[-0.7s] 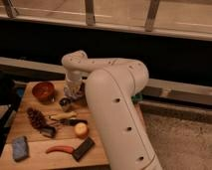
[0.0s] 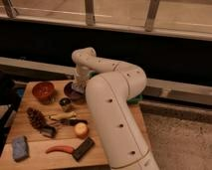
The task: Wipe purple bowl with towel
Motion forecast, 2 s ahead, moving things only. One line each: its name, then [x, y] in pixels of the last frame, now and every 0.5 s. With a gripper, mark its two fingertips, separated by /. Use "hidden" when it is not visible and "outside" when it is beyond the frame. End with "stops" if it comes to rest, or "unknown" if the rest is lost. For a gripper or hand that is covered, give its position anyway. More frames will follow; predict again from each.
light blue-gray towel: [79, 88] [72, 88] [71, 92] [76, 91] [78, 87]
robot's right gripper: [82, 87]/[83, 86] [76, 86]/[78, 86] [73, 91]/[74, 91] [83, 90]/[84, 90] [79, 85]/[80, 85]

